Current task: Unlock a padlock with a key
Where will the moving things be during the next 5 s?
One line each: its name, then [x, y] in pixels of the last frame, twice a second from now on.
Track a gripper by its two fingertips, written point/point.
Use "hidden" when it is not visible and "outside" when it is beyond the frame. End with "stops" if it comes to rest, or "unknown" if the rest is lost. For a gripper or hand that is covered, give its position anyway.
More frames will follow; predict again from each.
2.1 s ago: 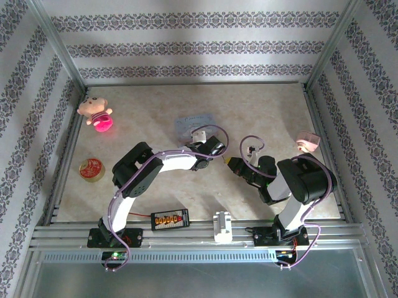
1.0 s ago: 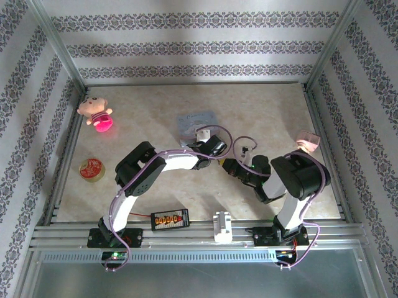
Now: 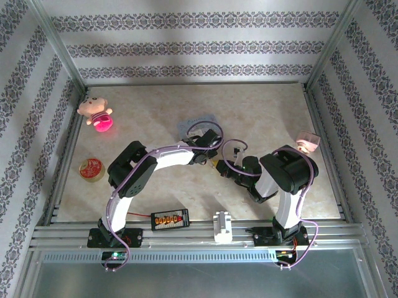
small metal key: [211, 161] [210, 160] [210, 159] [209, 158] [211, 156] [212, 155] [211, 155] [210, 156] [209, 156] [214, 155] [219, 157]
robot's left gripper: [205, 153]/[210, 150] [206, 153]/[211, 150] [207, 153]/[212, 150] [207, 152]/[211, 149] [207, 152]/[212, 148] [208, 151]/[212, 148] [209, 151]/[213, 148] [209, 151]/[214, 148] [209, 151]/[213, 147] [213, 150]/[217, 147] [213, 152]/[218, 149]
robot's right gripper: [215, 162]/[215, 162] [213, 162]/[214, 162] [214, 160]/[215, 160] [214, 159]/[214, 159] [214, 157]/[214, 157] [215, 157]/[215, 157] [215, 157]/[215, 157] [216, 155]/[216, 155] [212, 157]/[212, 157] [215, 155]/[216, 155] [224, 147]/[224, 147]

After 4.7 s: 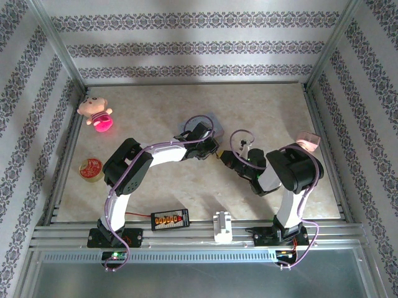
small metal key: [217, 155] [220, 159] [220, 159] [220, 159] [220, 159] [220, 159] [220, 159] [220, 154] [220, 150] [219, 143] [215, 133]
robot's left gripper: [213, 151]/[217, 147] [213, 153]/[217, 150] [210, 153]/[215, 150] [211, 151]/[215, 148] [208, 153]/[220, 145] [195, 159]/[212, 149] [190, 159]/[207, 149] [188, 160]/[205, 150] [187, 157]/[202, 145] [203, 147]/[211, 142] [207, 138]/[212, 141]
robot's right gripper: [220, 153]/[220, 153] [225, 148]/[225, 148] [228, 155]/[230, 156] [230, 152]/[233, 153] [228, 156]/[234, 156] [223, 156]/[230, 156] [221, 156]/[227, 155] [223, 156]/[223, 156] [222, 147]/[222, 147] [220, 139]/[220, 139] [217, 131]/[217, 131]

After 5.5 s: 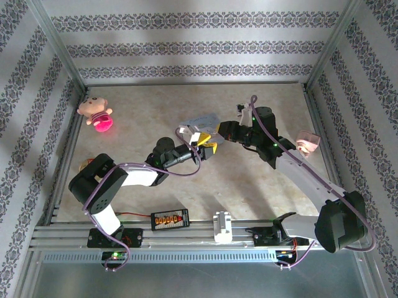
small metal key: [214, 130] [213, 130] [212, 132] [218, 133] [222, 139] [227, 142] [229, 143] [229, 141] [229, 138] [230, 134] [226, 131]
robot's left gripper: [211, 136]/[217, 143] [215, 132]/[220, 139] [218, 133]/[218, 133] [214, 134]/[214, 134] [224, 138]/[224, 138] [230, 135]/[230, 135] [232, 136]/[232, 137] [231, 133]/[231, 136] [212, 136]/[220, 148] [199, 110]/[208, 116] [209, 134]/[218, 133]
robot's right gripper: [216, 128]/[216, 128] [214, 128]/[215, 128] [215, 130]/[215, 130] [222, 128]/[226, 130] [225, 142]/[228, 145] [231, 145]/[233, 147] [232, 144]/[233, 145] [230, 141]/[230, 141] [236, 136]/[236, 137] [235, 133]/[235, 133] [229, 131]/[229, 131]

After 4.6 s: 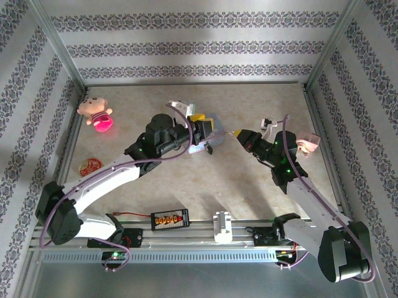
small metal key: [230, 133] [225, 131] [223, 130] [222, 130] [219, 131] [217, 131] [218, 131] [217, 130] [218, 131] [224, 141] [230, 151]
robot's left gripper: [204, 117]/[212, 120] [211, 135]/[219, 133] [216, 128]/[219, 126] [217, 124]/[217, 124] [214, 124]/[214, 124] [214, 127]/[214, 127] [218, 125]/[218, 125] [218, 122]/[218, 122] [216, 121]/[216, 121] [212, 121]/[216, 121] [190, 127]/[204, 123]
robot's right gripper: [235, 132]/[235, 132] [228, 130]/[228, 130] [226, 129]/[226, 129] [225, 129]/[225, 129] [226, 129]/[228, 132] [224, 129]/[228, 129] [217, 130]/[219, 130] [217, 129]/[219, 129] [218, 129]/[218, 129] [218, 130]/[219, 130] [229, 143]/[229, 143]

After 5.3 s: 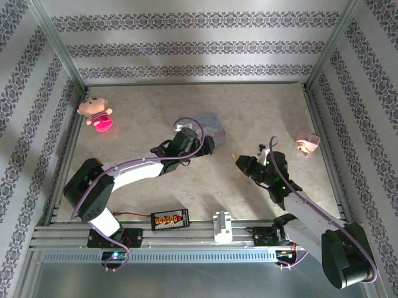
small metal key: [234, 156] [236, 162] [237, 163] [239, 164] [238, 162] [238, 161] [235, 161] [229, 162] [222, 161] [215, 158] [215, 157]
robot's left gripper: [196, 145]/[212, 141] [200, 158]/[211, 156] [206, 151]/[218, 149] [192, 143]/[208, 140] [194, 142]/[211, 141] [195, 144]/[204, 144] [198, 144]/[204, 144] [206, 149]/[212, 148] stops
robot's right gripper: [235, 159]/[235, 159] [237, 166]/[237, 166] [238, 166]/[238, 166] [238, 165]/[238, 165] [238, 165]/[238, 165] [239, 164]/[239, 165] [238, 164]/[239, 164] [231, 165]/[231, 165] [223, 162]/[223, 162] [216, 160]/[216, 160] [216, 159]/[216, 159]

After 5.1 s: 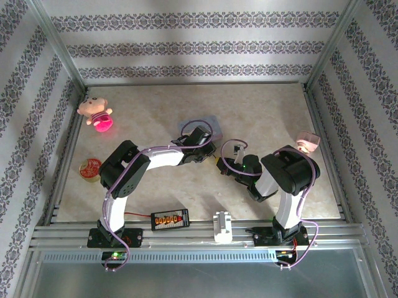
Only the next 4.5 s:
robot's right gripper: [216, 159]/[216, 159] [215, 158]/[215, 158] [214, 156]/[214, 156] [214, 155]/[214, 155] [214, 154]/[214, 154] [216, 151]/[216, 151] [216, 150]/[216, 150] [213, 151]/[213, 151] [212, 151]/[213, 151] [219, 151]/[223, 153]

